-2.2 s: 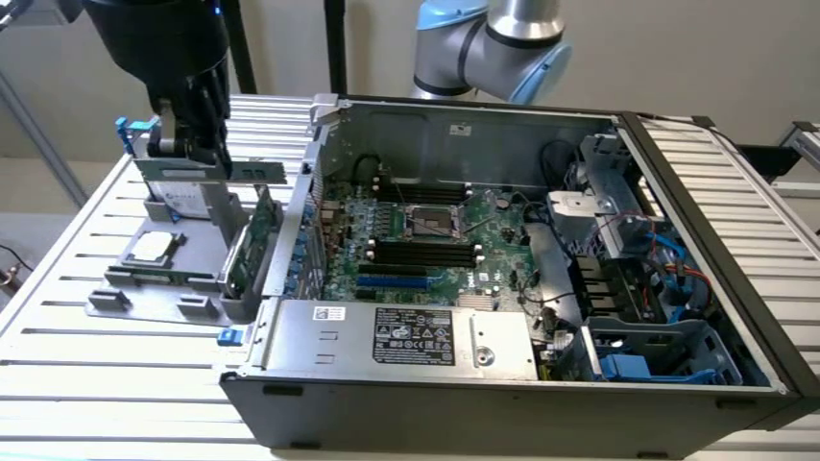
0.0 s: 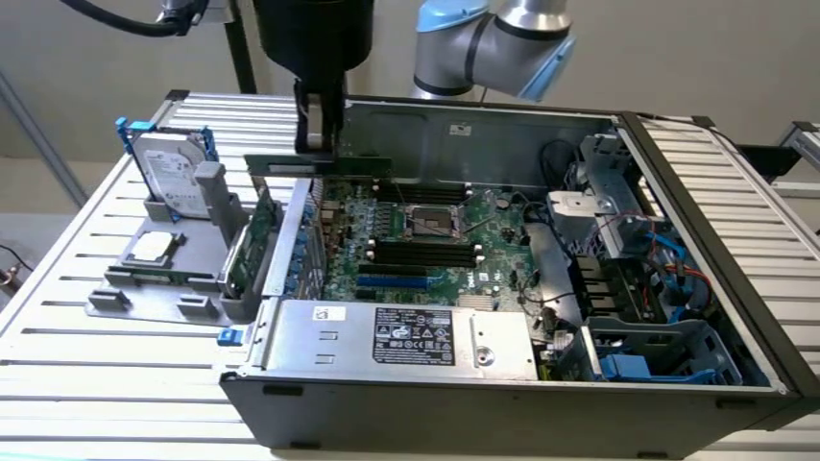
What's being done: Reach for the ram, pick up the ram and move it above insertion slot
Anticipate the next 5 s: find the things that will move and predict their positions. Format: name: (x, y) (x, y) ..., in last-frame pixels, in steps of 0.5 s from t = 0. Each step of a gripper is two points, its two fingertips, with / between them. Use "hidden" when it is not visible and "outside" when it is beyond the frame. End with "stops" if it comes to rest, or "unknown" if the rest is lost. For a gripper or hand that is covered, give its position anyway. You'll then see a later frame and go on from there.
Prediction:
green RAM stick: (318, 165) (343, 166) (367, 167) (389, 169) (404, 166) (411, 163) (415, 159) (418, 156) (420, 154) stops
gripper: (329, 155)/(329, 158) (352, 154)/(352, 157) (375, 154)/(375, 157) (396, 154)/(397, 156) (407, 151)/(408, 154) (412, 146)/(413, 149) (415, 142)/(415, 145) (417, 140)/(418, 143) (419, 138)/(419, 140) stops

